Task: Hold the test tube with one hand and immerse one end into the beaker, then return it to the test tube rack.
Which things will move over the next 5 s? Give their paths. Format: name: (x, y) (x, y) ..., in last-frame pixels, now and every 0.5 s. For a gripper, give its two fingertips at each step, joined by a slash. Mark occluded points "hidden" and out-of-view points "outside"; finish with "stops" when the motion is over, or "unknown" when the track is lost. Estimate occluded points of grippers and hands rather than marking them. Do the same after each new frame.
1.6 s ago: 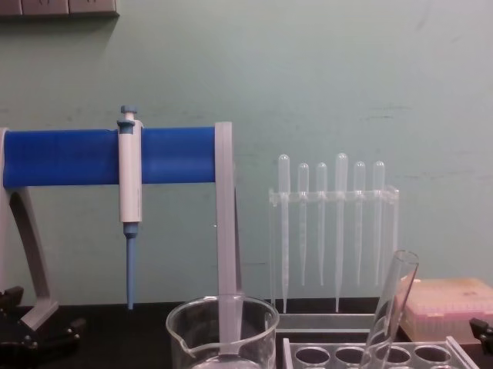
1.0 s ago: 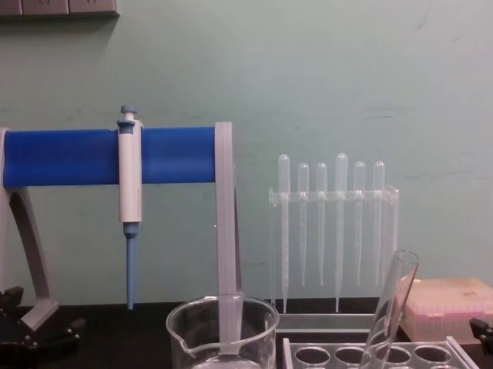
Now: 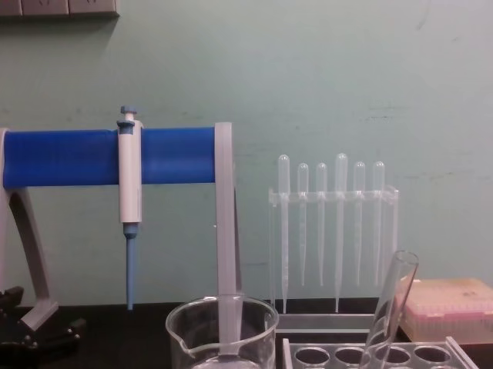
glass test tube: (377, 352) (377, 352) (377, 352) (377, 352) (377, 352) (377, 352) (376, 351) (378, 325) (387, 262) (393, 223) (393, 223)
robot's right gripper: outside outside (439, 355)/(457, 306) (385, 332)/(418, 295) (363, 327)/(402, 290) (369, 319)/(396, 294) (382, 310)/(391, 301) (385, 285)/(394, 276) (393, 212)/(400, 204) (395, 170)/(401, 164) (396, 173)/(402, 167)

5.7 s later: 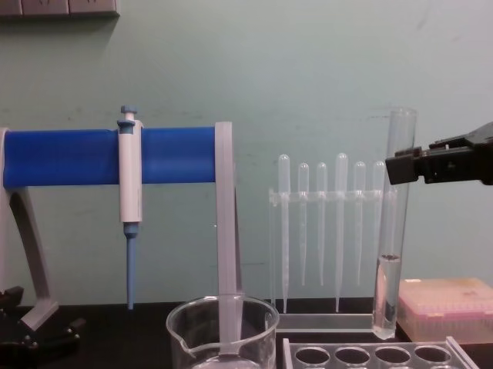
glass test tube: (394, 224) (394, 224) (394, 224) (394, 224) (394, 224) (394, 224) (394, 224) (394, 224) (394, 224) (394, 224) (375, 208)
robot's right gripper: (396, 173)/(402, 167) (396, 174)/(402, 167) (396, 174)/(402, 167) (396, 174)/(402, 167) (396, 174)/(402, 167) (396, 174)/(402, 167) (396, 174)/(402, 167) (396, 174)/(402, 167) (396, 174)/(402, 167) (396, 174)/(402, 167) (388, 165)/(394, 158)

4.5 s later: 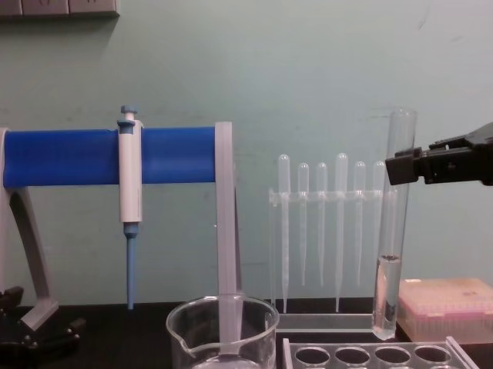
glass test tube: (394, 224) (375, 208) (296, 185) (243, 205) (232, 262) (234, 301) (238, 324) stops
robot's right gripper: (396, 174)/(402, 167) (388, 165)/(394, 158) (290, 121)/(299, 116) (237, 148)/(248, 142) (227, 213)/(238, 206) (230, 258)/(240, 250) (233, 280)/(244, 271) stops

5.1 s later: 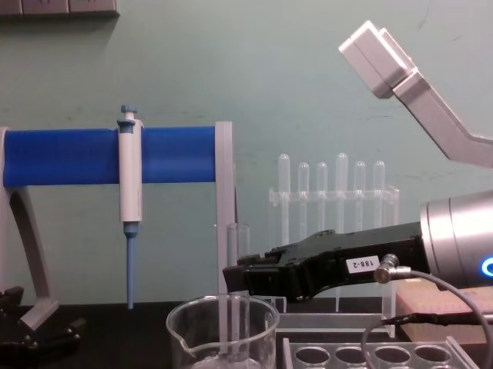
glass test tube: (239, 327) (239, 327) (239, 327) (239, 327) (239, 327) (239, 327) (239, 327) (239, 327) (239, 327) (243, 308) (262, 214)
robot's right gripper: (234, 279)/(244, 271) (233, 280)/(244, 271) (234, 280)/(244, 271) (234, 280)/(244, 271) (233, 280)/(244, 271) (234, 280)/(244, 271) (233, 280)/(244, 271) (234, 280)/(244, 271) (234, 280)/(244, 271) (233, 278)/(243, 269) (233, 173)/(244, 167)

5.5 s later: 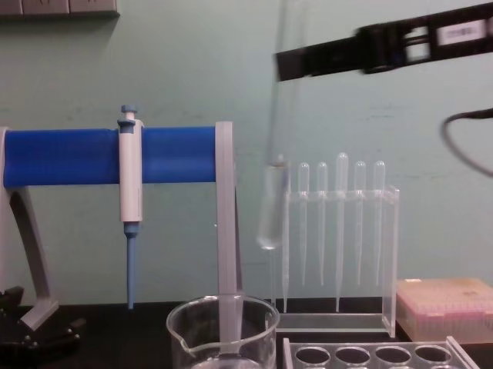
glass test tube: (282, 120) (339, 188) (373, 241) (373, 267) (374, 295) (373, 313) (372, 323) (371, 333) (377, 352) stops
robot's right gripper: (286, 70)/(295, 67) (375, 130)/(381, 125) (376, 195)/(383, 187) (376, 217)/(384, 209) (373, 251)/(381, 242) (373, 275)/(380, 265) (372, 290)/(379, 280) (373, 294)/(380, 284) (364, 301)/(383, 275) (360, 188)/(398, 166) (394, 142)/(458, 136)

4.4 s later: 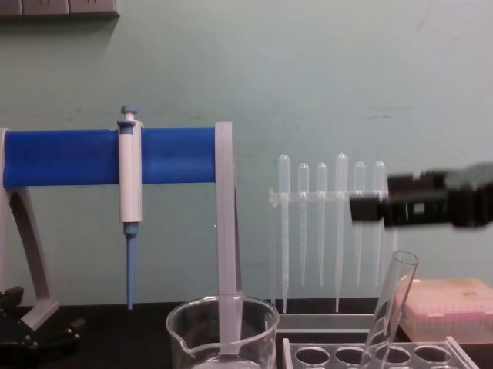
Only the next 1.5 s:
robot's right gripper: (358, 217)/(392, 190) (382, 137)/(442, 131) (407, 200)/(475, 192) (404, 211)/(472, 200)

